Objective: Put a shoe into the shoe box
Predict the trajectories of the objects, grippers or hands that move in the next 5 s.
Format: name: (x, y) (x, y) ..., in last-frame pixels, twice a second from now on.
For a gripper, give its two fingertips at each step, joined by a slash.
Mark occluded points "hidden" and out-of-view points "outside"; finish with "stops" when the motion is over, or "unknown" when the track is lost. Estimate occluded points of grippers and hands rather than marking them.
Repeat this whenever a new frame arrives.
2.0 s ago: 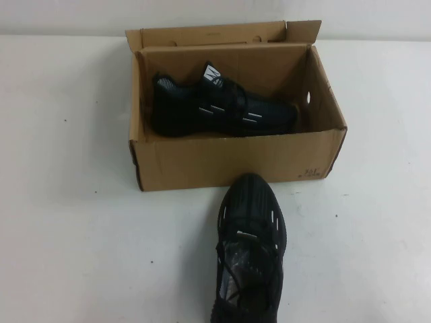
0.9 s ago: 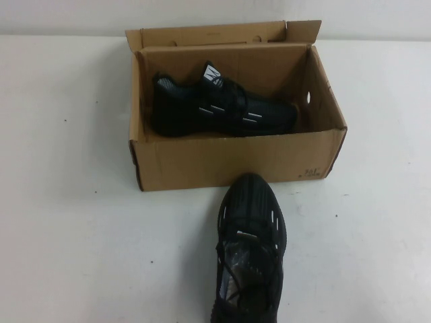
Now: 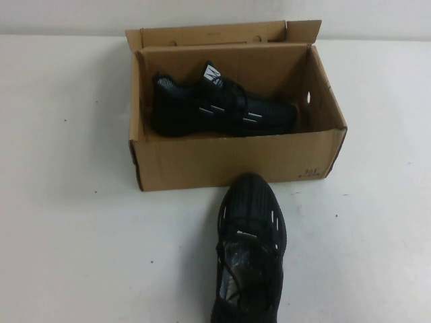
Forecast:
black sneaker with white stripes: (250, 253) (250, 253) (250, 253) (250, 253) (250, 253) (250, 253) (250, 253) (252, 255) (269, 248) (287, 246) (298, 253)
robot's left gripper: outside outside outside outside outside outside outside outside outside outside (65, 299)/(65, 299)
robot's right gripper: outside outside outside (389, 185)/(390, 185) (266, 210)/(276, 195) (245, 237)/(258, 206) (238, 251)/(247, 222) (249, 236)/(250, 234) (262, 202)/(262, 200) (276, 192)/(275, 190) (277, 199)/(276, 197)

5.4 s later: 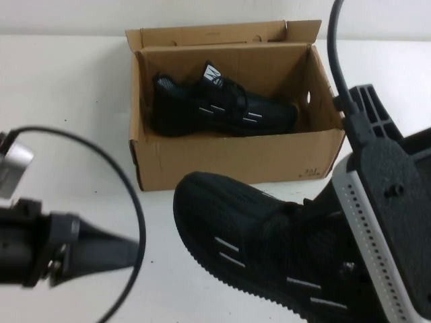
black sneaker with white stripes: (306, 259) (301, 256) (294, 252) (285, 244) (288, 245) (290, 243) (286, 231) (248, 207) (235, 184) (242, 159) (239, 137)
robot's left gripper: (136, 254)/(136, 254) (152, 218)/(161, 207) (157, 200)/(170, 167) (192, 214)/(208, 181) (201, 203)/(208, 188) (205, 198)/(208, 191) (203, 191)/(207, 186) (169, 162)/(175, 158) (162, 155)/(168, 151) (163, 107)/(169, 102) (159, 104)/(164, 98)
robot's right gripper: (300, 225)/(299, 223) (308, 240)/(307, 238) (267, 215)/(267, 212) (259, 207)/(258, 205) (255, 204)/(255, 201) (246, 213)/(245, 210) (247, 212)/(259, 132) (268, 89)/(335, 95) (213, 132)/(274, 170) (188, 81)/(241, 131) (204, 106)/(207, 108)

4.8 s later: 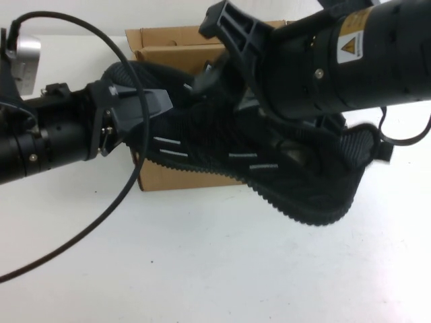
black sneaker with white stripes: (246, 142) (236, 141) (231, 148) (286, 144) (305, 115) (289, 87) (261, 85) (242, 93) (234, 118) (231, 127) (230, 133)
robot's left gripper: (163, 106)/(168, 101) (160, 108)/(172, 96) (149, 121)/(178, 104) (132, 111)/(163, 94) (119, 108)/(140, 102) (103, 112)/(104, 112) outside outside outside outside outside
robot's right gripper: (196, 89)/(220, 109) (206, 109)/(208, 110) (210, 109)/(212, 111) (254, 108)/(255, 109) (311, 68)/(313, 69) (257, 52)/(258, 52) (246, 34)/(247, 35) (229, 73)/(230, 73) (224, 101)/(225, 101) (220, 118)/(221, 118) (208, 119)/(223, 126)

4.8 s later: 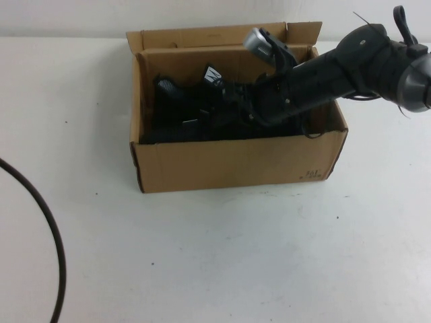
robot's right gripper: (215, 122)/(216, 123) (219, 122)/(245, 126) (258, 76)/(282, 73) outside outside outside outside outside outside outside outside

